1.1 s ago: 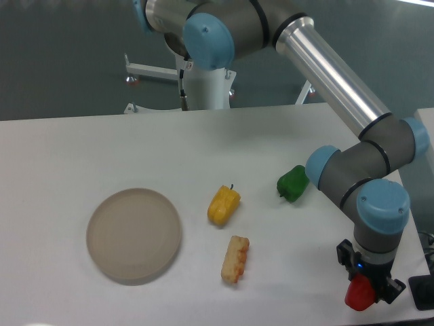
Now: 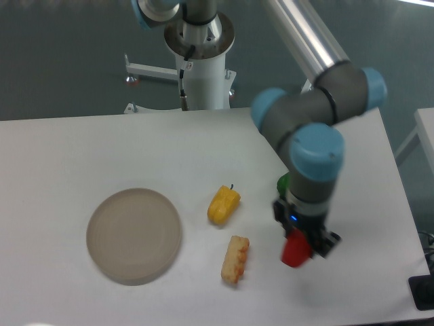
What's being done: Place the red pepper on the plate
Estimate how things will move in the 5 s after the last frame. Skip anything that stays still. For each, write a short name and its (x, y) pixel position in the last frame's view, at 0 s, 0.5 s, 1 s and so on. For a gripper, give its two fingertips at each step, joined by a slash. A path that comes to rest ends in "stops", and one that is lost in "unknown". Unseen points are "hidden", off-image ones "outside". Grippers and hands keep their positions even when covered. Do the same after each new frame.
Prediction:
red pepper: (297, 249) (195, 205) (143, 206) (138, 211) (133, 217) (128, 223) stops
gripper: (315, 254)/(292, 236) (214, 207)/(193, 193) (157, 207)/(135, 196) (145, 216)/(122, 207) (144, 221)/(121, 212) (142, 222)/(119, 213) (143, 222)/(120, 214) (146, 223)/(116, 211) (145, 218)/(111, 204) (198, 206)/(163, 188) (270, 202)/(237, 179)

